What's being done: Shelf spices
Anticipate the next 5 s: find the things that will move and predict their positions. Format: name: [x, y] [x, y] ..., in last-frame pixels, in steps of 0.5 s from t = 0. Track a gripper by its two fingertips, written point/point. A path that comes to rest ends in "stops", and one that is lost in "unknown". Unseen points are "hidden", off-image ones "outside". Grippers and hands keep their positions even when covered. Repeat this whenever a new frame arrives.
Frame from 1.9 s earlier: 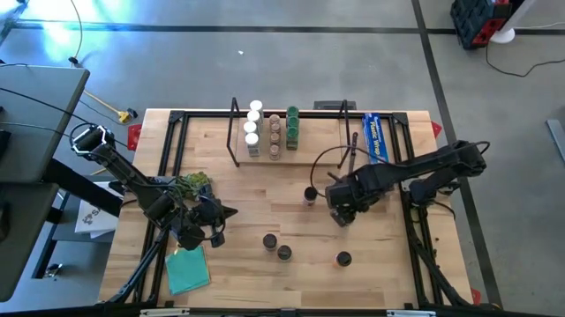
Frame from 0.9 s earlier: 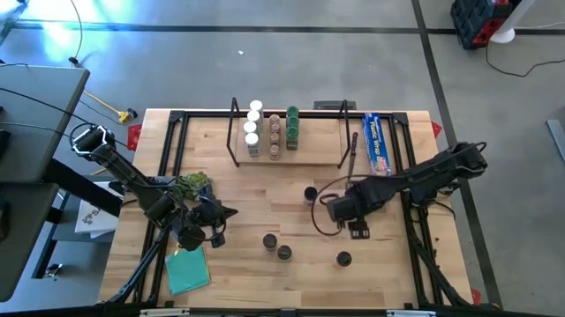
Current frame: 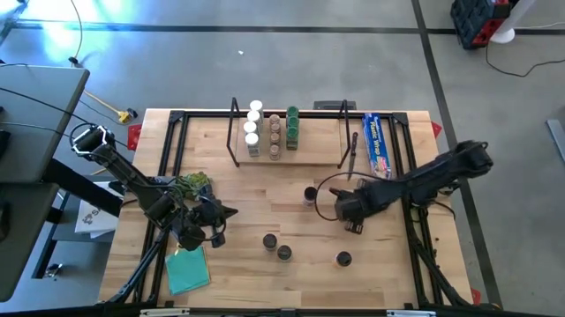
green-lid spice jar: hidden [312, 220] [304, 226] [299, 229] [297, 228] [296, 227] [297, 226] [301, 225] [304, 224] stops
robot's left gripper: [238, 211]/[238, 211] [251, 199]/[251, 200] [292, 215]/[292, 233] [298, 224]/[294, 245] [302, 228]/[297, 248] [303, 237]/[301, 243] [301, 244]/[301, 244] [302, 237]/[302, 237] [305, 228]/[301, 244] [308, 226]/[302, 247] [307, 229]/[304, 242]
robot's right gripper: [350, 214]/[353, 205] [304, 227]/[308, 215] [289, 235]/[292, 220] [289, 234]/[292, 220] [285, 231]/[288, 217] [284, 232]/[287, 219] [284, 234]/[289, 214] [287, 225]/[291, 212] [288, 233]/[291, 220] [287, 230]/[290, 217] [287, 232]/[291, 215]

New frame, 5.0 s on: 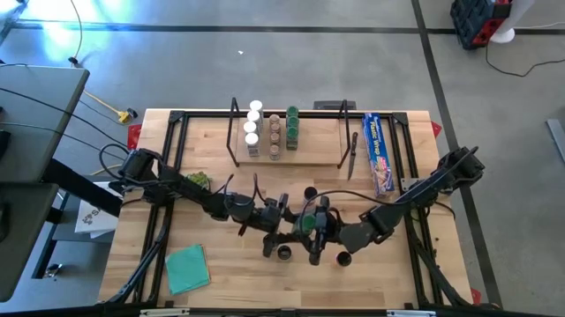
green-lid spice jar: [305, 225] [289, 232] [249, 261] [253, 260] [254, 260] [255, 260] hidden hidden hidden hidden hidden
robot's left gripper: [307, 229]/[304, 242] [288, 231]/[284, 243] [242, 263]/[231, 265] [244, 262]/[237, 263] [245, 262]/[237, 263] [247, 262]/[239, 263] [251, 260]/[241, 262] [267, 217]/[256, 223] [241, 160]/[240, 178] [233, 176]/[233, 194] [229, 183]/[229, 201]
robot's right gripper: [287, 232]/[291, 215] [304, 243]/[306, 222] [289, 252]/[282, 245] [282, 253]/[269, 259] [272, 259]/[259, 263] [267, 263]/[255, 261] [265, 262]/[256, 259] [274, 252]/[269, 240] [294, 185]/[295, 173] [290, 150]/[292, 139] [295, 162]/[296, 153]

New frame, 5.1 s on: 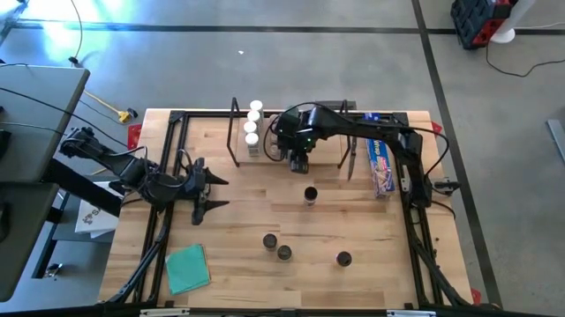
robot's left gripper: [229, 183]/[229, 201] [229, 183]/[230, 201] [229, 183]/[230, 201] [229, 182]/[230, 201] [229, 182]/[230, 201] [229, 182]/[230, 201] [231, 184]/[232, 202] [229, 186]/[230, 205] [223, 188]/[227, 207] [224, 193]/[228, 211] [224, 193]/[227, 212]
robot's right gripper: [294, 161]/[295, 151] [293, 156]/[295, 144] [293, 154]/[295, 142] [294, 155]/[293, 143] [294, 152]/[294, 140] [295, 150]/[295, 137] [291, 143]/[292, 129] [304, 169]/[304, 153] [309, 235]/[312, 218] [306, 206]/[309, 192] [305, 199]/[307, 186]

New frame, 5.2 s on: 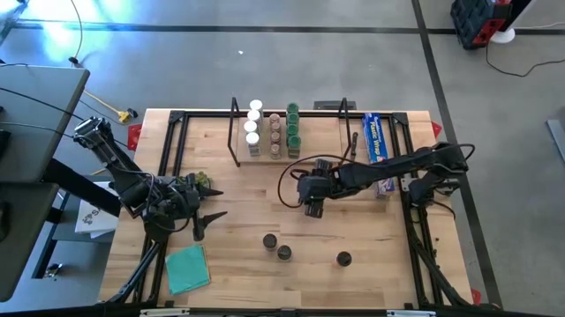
black-lid jar with purple label: hidden hidden hidden [329, 124] [324, 111] [321, 111] [319, 114] stops
robot's left gripper: [224, 193]/[227, 212] [224, 193]/[227, 212] [224, 194]/[227, 213] [225, 196]/[228, 214] [221, 169]/[230, 186] [215, 141]/[228, 157] [218, 141]/[230, 157] [218, 141]/[230, 157] [220, 143]/[232, 160] [218, 157]/[228, 175] [219, 179]/[225, 197]
robot's right gripper: [305, 196]/[308, 183] [307, 199]/[310, 187] [309, 198]/[310, 187] [321, 136]/[325, 124] [318, 101]/[322, 93] [312, 112]/[315, 104] [311, 114]/[315, 105] [312, 117]/[315, 108] [310, 117]/[315, 105] [309, 113]/[312, 96] [337, 235]/[337, 216]

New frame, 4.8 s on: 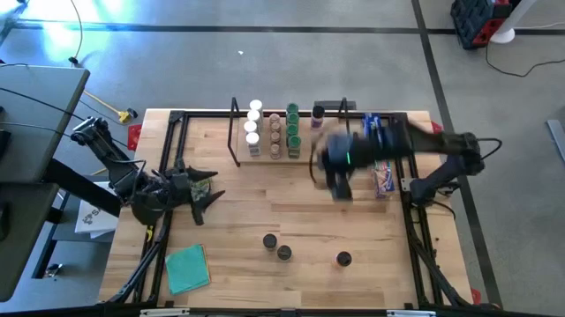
robot's left gripper: [218, 171]/[225, 189] [220, 178]/[226, 196] [221, 177]/[226, 196] [221, 177]/[226, 196] [221, 178]/[227, 197] [221, 178]/[227, 197] [223, 181]/[228, 200] stops
robot's right gripper: [318, 184]/[317, 165] [352, 259]/[354, 240] [346, 265]/[347, 247] [344, 271]/[341, 253] [341, 268]/[341, 256] [324, 189]/[327, 177] [314, 142]/[319, 133] [312, 135]/[318, 124] [311, 127]/[318, 116] [319, 130]/[323, 123] [315, 127]/[317, 124]

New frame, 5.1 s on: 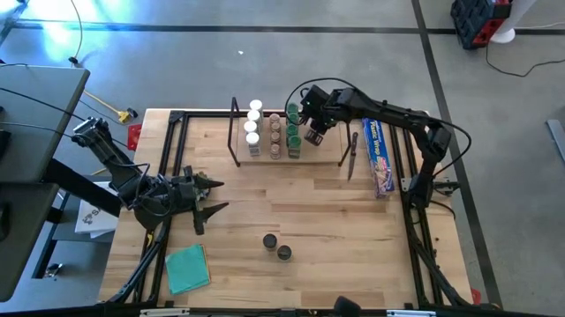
robot's right gripper: [315, 127]/[317, 123] [307, 135]/[309, 131] [274, 237]/[273, 232] [265, 250]/[262, 231] [268, 250]/[267, 230] [267, 235]/[268, 223] [316, 163]/[322, 153] [316, 140]/[323, 133] [314, 142]/[323, 134] [314, 139]/[323, 131] [321, 149]/[325, 145]

